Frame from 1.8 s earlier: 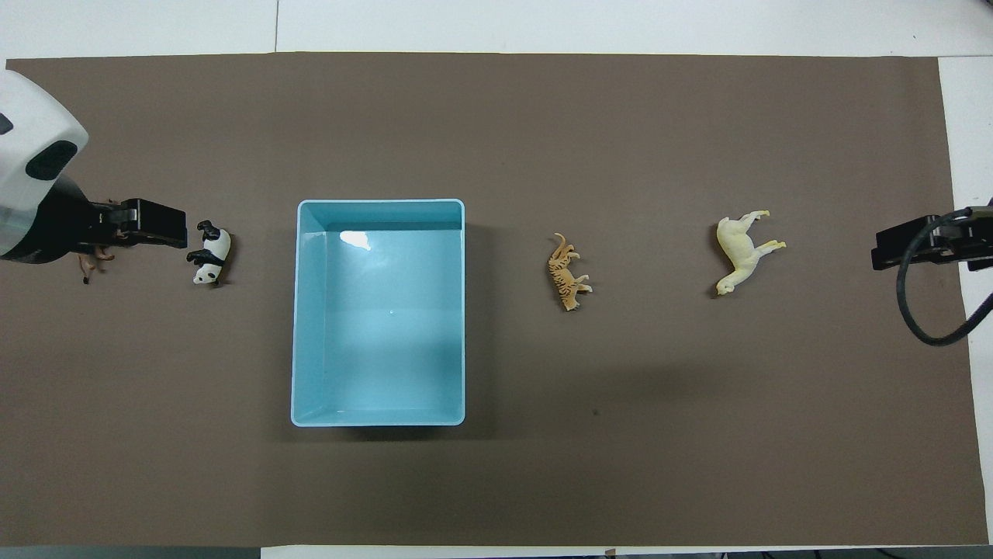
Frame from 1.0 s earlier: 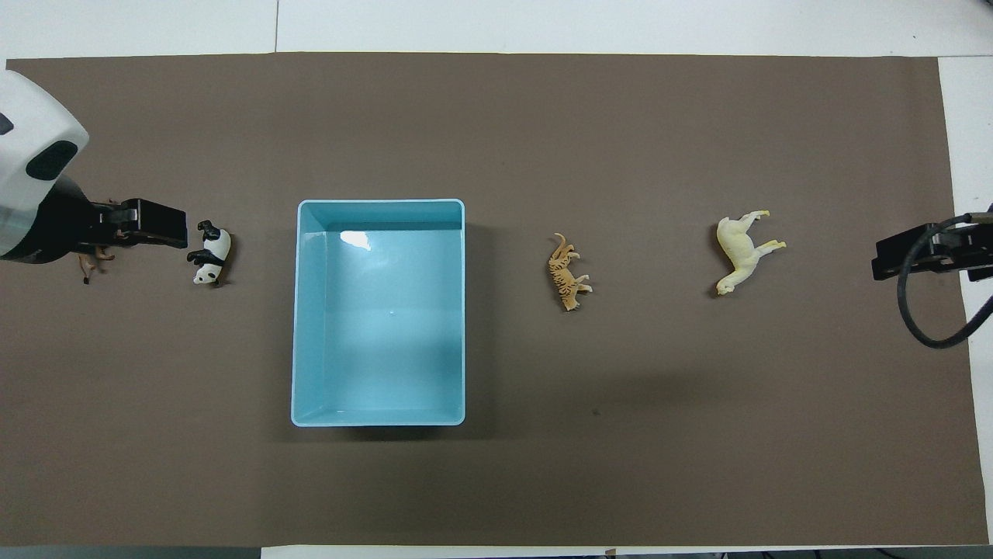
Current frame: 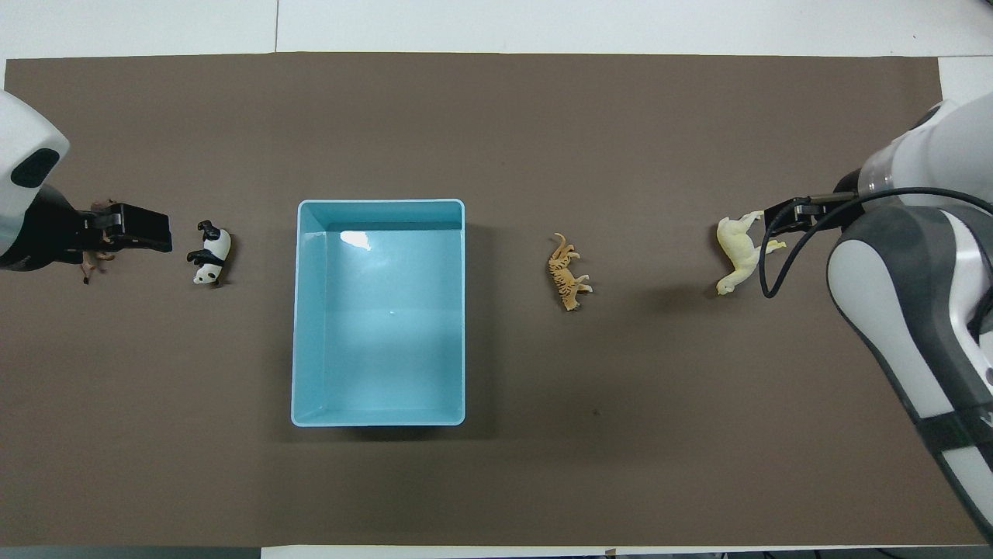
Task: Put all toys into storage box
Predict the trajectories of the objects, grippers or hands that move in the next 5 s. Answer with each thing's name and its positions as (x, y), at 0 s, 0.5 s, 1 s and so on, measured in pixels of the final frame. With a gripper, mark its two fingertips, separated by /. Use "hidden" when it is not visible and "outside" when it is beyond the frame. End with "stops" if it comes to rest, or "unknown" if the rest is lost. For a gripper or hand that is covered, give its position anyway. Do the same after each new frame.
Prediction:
black and white toy panda: (211, 253) (211, 253) (211, 253) (209, 248) (206, 242) (203, 214) hidden (442, 306) hidden hidden (442, 306)
cream toy llama: (743, 252) (743, 252) (743, 252) (743, 252) (744, 251) (760, 231) (755, 218) (620, 249) (417, 320) hidden (374, 326)
robot's left gripper: (161, 240)/(78, 252) (166, 236)/(99, 242) (216, 249)/(159, 253) (232, 275)/(180, 280) (217, 267)/(195, 269) (251, 237)/(226, 245) (380, 284)/(341, 296) (229, 244)/(160, 258) (127, 217)/(65, 231) (128, 190)/(71, 200) (123, 201)/(67, 209)
robot's right gripper: (842, 226)/(773, 229) (794, 215)/(735, 220) (771, 217)/(717, 227) (762, 227)/(709, 237) (744, 232)/(717, 237) (762, 206)/(733, 212) (779, 190)/(744, 196) (631, 220)/(593, 217) (416, 303)/(380, 300) (418, 325)/(363, 312) (526, 235)/(460, 222)

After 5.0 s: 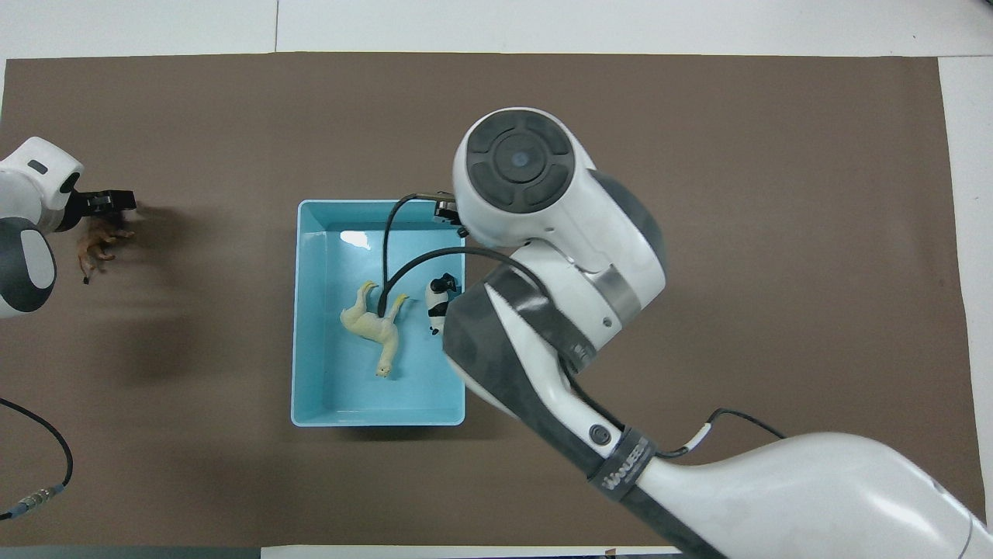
brown toy lion: (102, 241) (111, 241) (224, 245) (328, 251) (380, 257) stops
orange striped toy tiger: hidden (566, 275) (566, 275) (567, 275) (571, 275) (482, 273) hidden (393, 307) stops
robot's left gripper: (123, 201)/(67, 210) (116, 206)/(92, 209) (177, 174)/(151, 184) (338, 235)/(315, 249) (288, 209)/(229, 249) (162, 272)/(77, 289) (153, 285)/(68, 295) (153, 283)/(72, 283) (161, 283)/(80, 280) (168, 282)/(86, 278) (179, 260)/(99, 263)
robot's right gripper: (530, 233)/(463, 221) (603, 238)/(547, 246) (601, 253)/(548, 265) (597, 268)/(547, 282) (578, 272)/(561, 276) (519, 252)/(499, 253) (395, 297)/(367, 296) (439, 273)/(367, 258) (696, 139)/(620, 141) (853, 174)/(771, 177) (953, 243)/(859, 241)

